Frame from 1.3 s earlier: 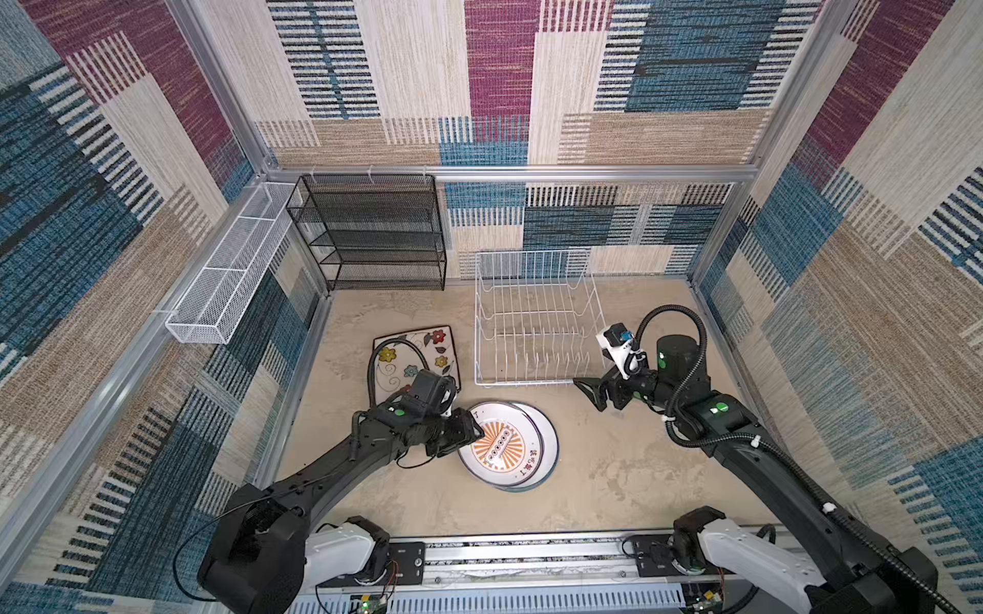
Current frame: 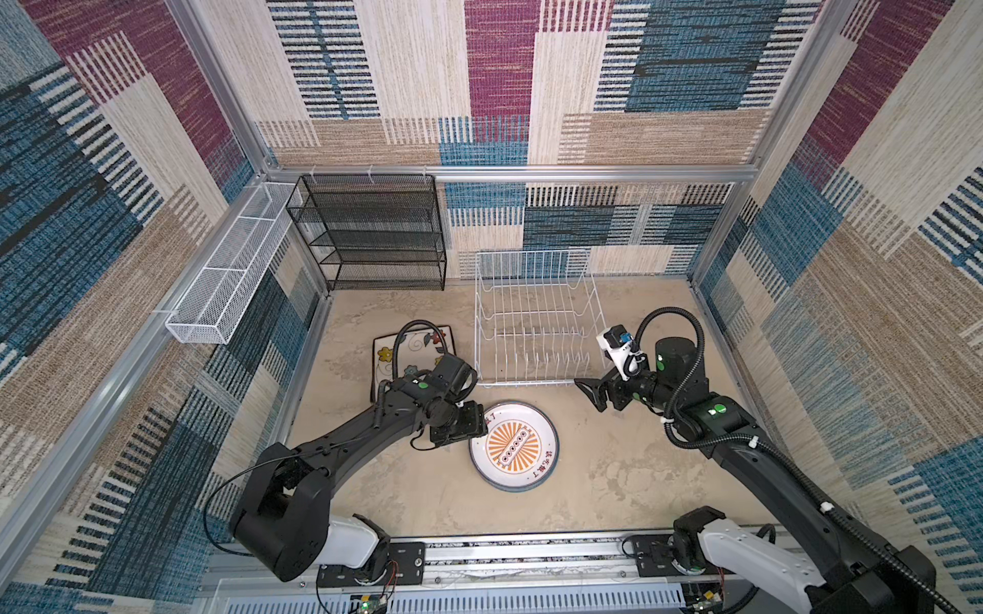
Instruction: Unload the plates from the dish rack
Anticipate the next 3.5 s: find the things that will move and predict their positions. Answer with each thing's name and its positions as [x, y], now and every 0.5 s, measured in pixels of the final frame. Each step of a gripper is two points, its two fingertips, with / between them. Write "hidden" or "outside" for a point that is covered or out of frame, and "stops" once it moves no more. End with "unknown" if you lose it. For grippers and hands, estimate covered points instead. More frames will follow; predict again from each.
robot's left gripper: [460, 438]/[487, 432] [426, 397]/[470, 395] [377, 394]/[422, 395] [358, 395]/[401, 390] [356, 384]/[397, 376] [358, 376]/[400, 370] stops
robot's right gripper: [575, 381]/[604, 355] [613, 342]/[656, 332] [659, 360]/[702, 372] [659, 364]/[698, 379] [658, 357]/[698, 369] [645, 355]/[685, 361] stops

